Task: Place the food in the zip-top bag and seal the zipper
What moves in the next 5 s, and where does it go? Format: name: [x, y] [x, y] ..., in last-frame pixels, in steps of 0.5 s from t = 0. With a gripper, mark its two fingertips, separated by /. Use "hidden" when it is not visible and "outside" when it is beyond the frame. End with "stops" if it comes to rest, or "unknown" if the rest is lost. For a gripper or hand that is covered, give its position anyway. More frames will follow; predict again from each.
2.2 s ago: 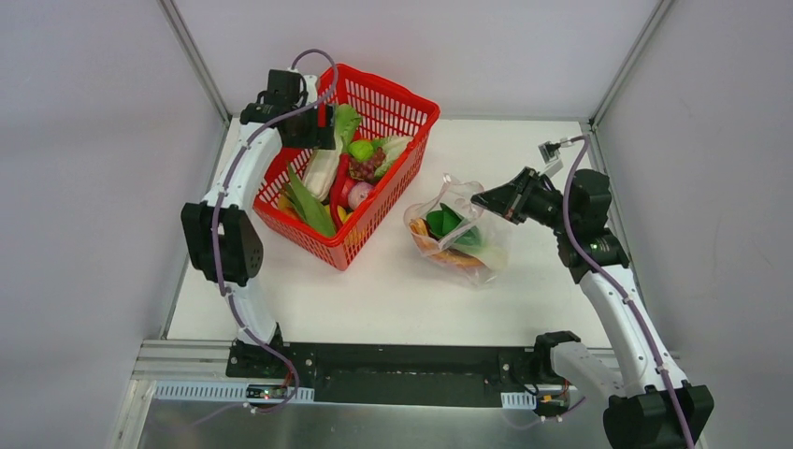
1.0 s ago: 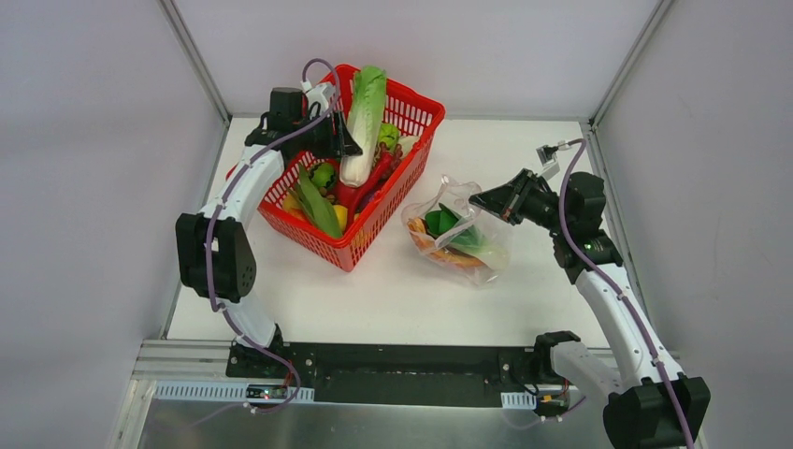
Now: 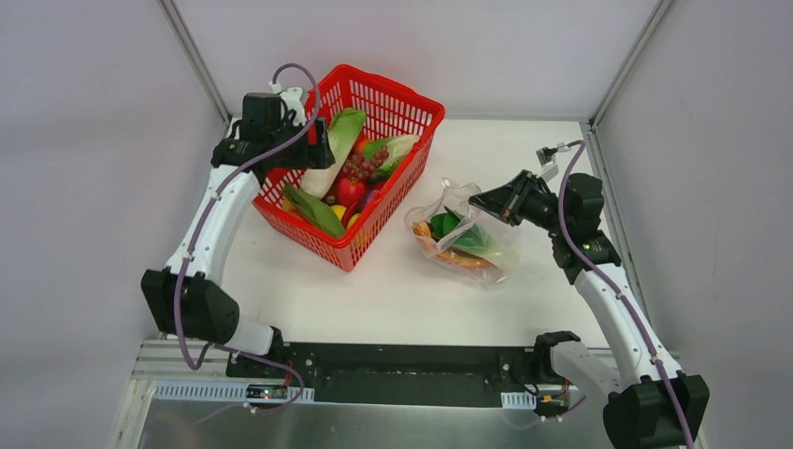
corn in green husk: [315, 211] [315, 211] [315, 213] [313, 214] [306, 206] [308, 191] [322, 169] [348, 154] [389, 158] [417, 167] [425, 188]
robot's left gripper: [303, 158]/[334, 159] [292, 191]/[327, 187] [284, 200]/[313, 184] [296, 202]/[297, 202] [273, 185]/[274, 184] [282, 163]/[283, 163] [310, 142]/[311, 141] [315, 127]/[316, 126] [369, 134]/[370, 133] [403, 139]/[404, 139] [416, 176]/[429, 175]
robot's right gripper: [470, 198]/[470, 198] [470, 198]/[470, 199] [469, 200]/[469, 200] [469, 201]/[469, 201] [470, 200]/[470, 200] [466, 201]/[466, 201] [463, 200]/[463, 200] [462, 199]/[462, 199] [461, 195]/[461, 196] [460, 188]/[460, 188] [460, 184]/[460, 184]

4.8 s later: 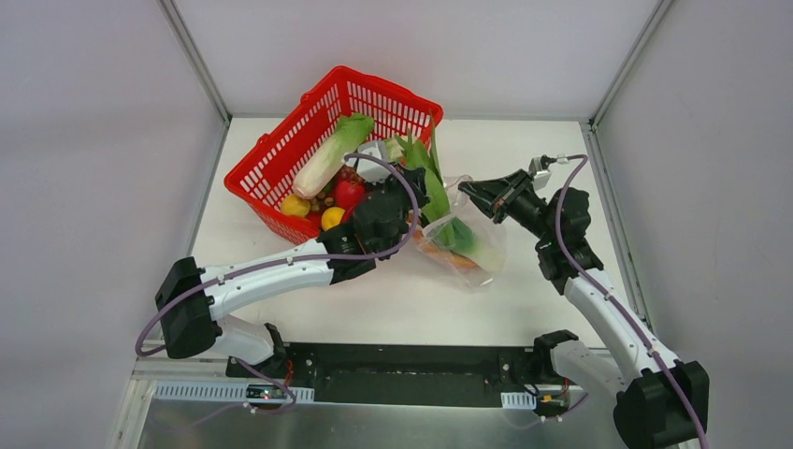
clear zip-top bag: [460, 234] [466, 234] [467, 238] [470, 247] [476, 251] [479, 250] stops
corn in green husk: [429, 181] [416, 204] [413, 216] [410, 233] [407, 251] [409, 255] [409, 256] [411, 255] [419, 250] [438, 244] [440, 245]
green and white bok choy: [468, 241] [474, 240] [476, 243] [478, 250] [484, 253] [486, 253] stops
orange-brown bread loaf: [442, 249] [448, 249] [450, 253] [455, 262] [464, 266] [467, 265] stops
robot's left gripper: [419, 165]/[420, 165] [394, 179]/[433, 189] [382, 178]/[409, 211] [399, 185]/[400, 231] [410, 212]/[398, 255] [403, 237]/[401, 278] [397, 231]/[402, 272] [397, 253]/[398, 262] [411, 241]/[412, 242] [429, 240]/[430, 242] [417, 238]/[427, 264]
robot's right gripper: [460, 183]/[460, 183] [460, 187]/[460, 188] [456, 200]/[456, 200] [455, 212]/[455, 212] [456, 218]/[457, 218] [458, 214]/[459, 214] [459, 214]/[459, 214] [459, 214]/[459, 214] [459, 212]/[459, 212] stops

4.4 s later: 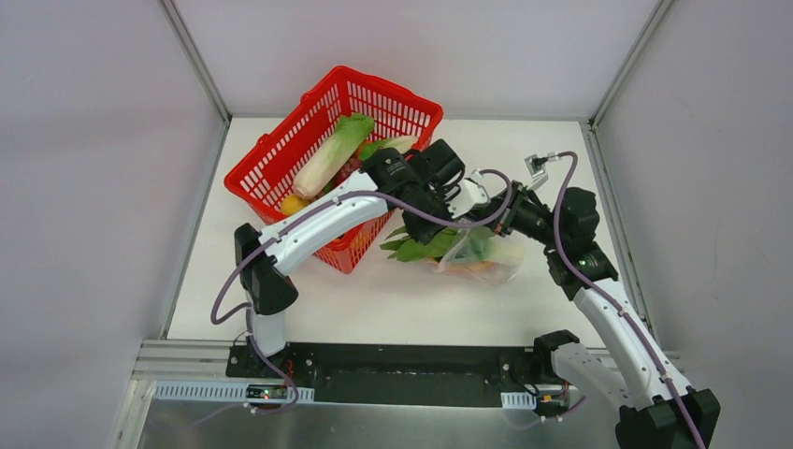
corn in green husk: [437, 244] [440, 245] [442, 246] [444, 246] [449, 240] [456, 247] [463, 245] [467, 241] [474, 236] [478, 234] [481, 234]
robot's left gripper: [428, 240]/[429, 242] [422, 236]/[431, 261] [408, 240]/[420, 267] [424, 253]/[424, 254] [442, 236]/[443, 237] [441, 252]/[441, 253] [440, 240]/[447, 256] [448, 241]/[449, 242] [467, 221]/[467, 222] [458, 209]/[463, 213] [447, 199]/[465, 214]
robot's right gripper: [459, 210]/[459, 210] [461, 208]/[462, 208] [463, 206]/[463, 206] [463, 206]/[463, 206] [461, 207]/[461, 207] [460, 209]/[460, 209] [464, 208]/[465, 208] [465, 207]/[465, 207] [466, 207]/[466, 207] [467, 205]/[467, 205] [474, 202]/[474, 203]

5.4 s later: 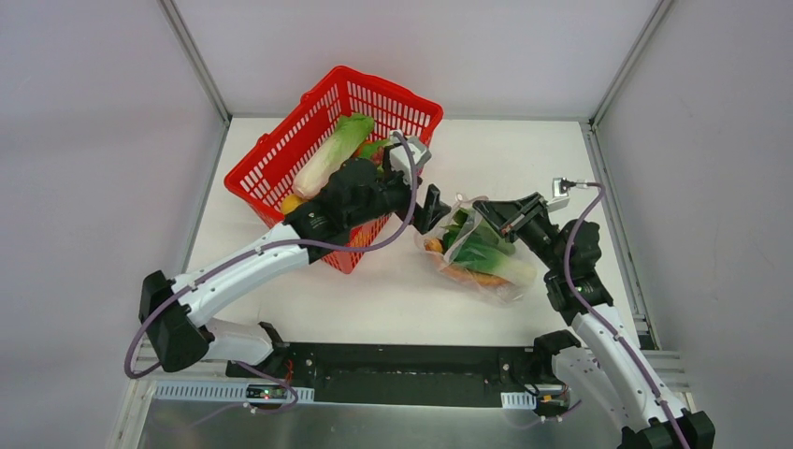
round red fruit: hidden hidden [349, 193] [348, 195] [349, 194] [347, 190] [341, 186] [362, 186] [420, 209] [455, 224] [464, 233]
purple onion: hidden hidden [367, 200] [367, 200] [366, 203] [358, 212] [354, 211] [352, 211] hidden hidden hidden
robot's left gripper: [421, 178]/[449, 205] [344, 161]/[382, 179] [326, 178]/[360, 183] [337, 190]/[360, 191] [340, 190]/[356, 191] [335, 188]/[353, 189] [321, 183]/[339, 184] [354, 179]/[370, 185] [423, 201]/[434, 212] [452, 215]/[463, 226] [459, 225]/[471, 236]

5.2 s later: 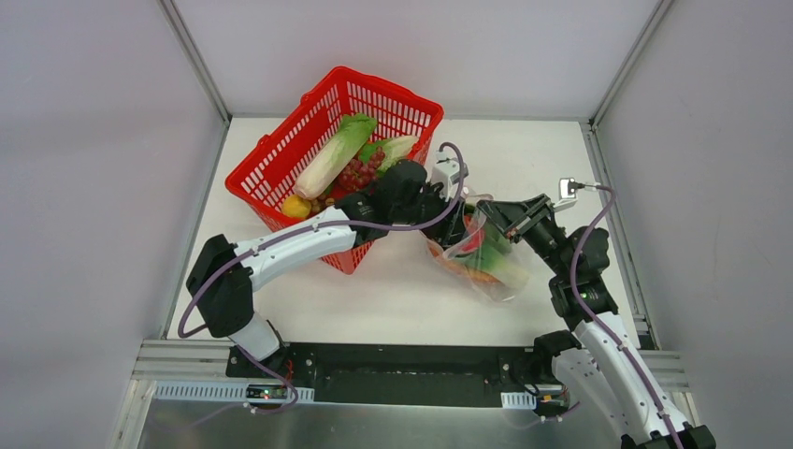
clear zip-top bag: [477, 249] [477, 249] [477, 244] [466, 231] [468, 233] [470, 235] [469, 240] stops
corn in green husk: [487, 237] [483, 235] [483, 229] [474, 216] [475, 218] [477, 220] [474, 224] stops
round red fruit: [467, 236] [487, 235] [490, 237] [483, 229] [489, 229] [496, 230] [495, 236] stops
purple onion: hidden hidden hidden hidden hidden [354, 211] [353, 212] [350, 214] [340, 225] [336, 227] [334, 215]
green and white bok choy: [493, 263] [491, 265] [490, 260] [475, 243] [478, 246] [480, 248] [478, 253] [474, 259] stops
orange-brown bread loaf: [462, 265] [460, 263] [462, 261] [448, 245] [451, 250] [454, 255] [452, 260] stops
robot's left gripper: [459, 226]/[471, 237] [477, 219]/[492, 233] [451, 205]/[474, 229] [369, 183]/[403, 207] [334, 188]/[371, 204] [320, 187]/[358, 200] [320, 183]/[353, 190] [340, 198]/[369, 198] [337, 211]/[367, 212] [328, 221]/[358, 226] [331, 226]/[352, 230]
robot's right gripper: [479, 201]/[479, 201] [488, 201]/[488, 201] [492, 194]/[492, 194] [493, 178]/[493, 178] [498, 200]/[498, 201] [482, 182]/[482, 182] [477, 187]/[477, 187] [476, 196]/[476, 196] stops

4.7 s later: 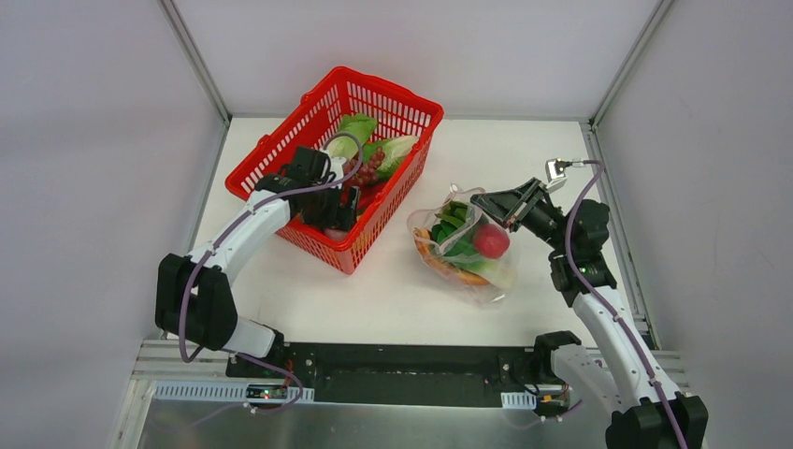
purple onion: [336, 226] [333, 209] [371, 195] [427, 201] [444, 217] [439, 222] [432, 226] [429, 228] [429, 226] [429, 225] [437, 223]
robot's left gripper: [330, 224]/[357, 229] [327, 219]/[350, 224] [360, 189]/[379, 199] [423, 198]/[438, 212] [439, 214]/[455, 228] [436, 212]/[456, 235] [418, 219]/[432, 239] [397, 209]/[419, 227] [405, 214]/[418, 221] [405, 204]/[421, 210] [411, 212]/[417, 215]

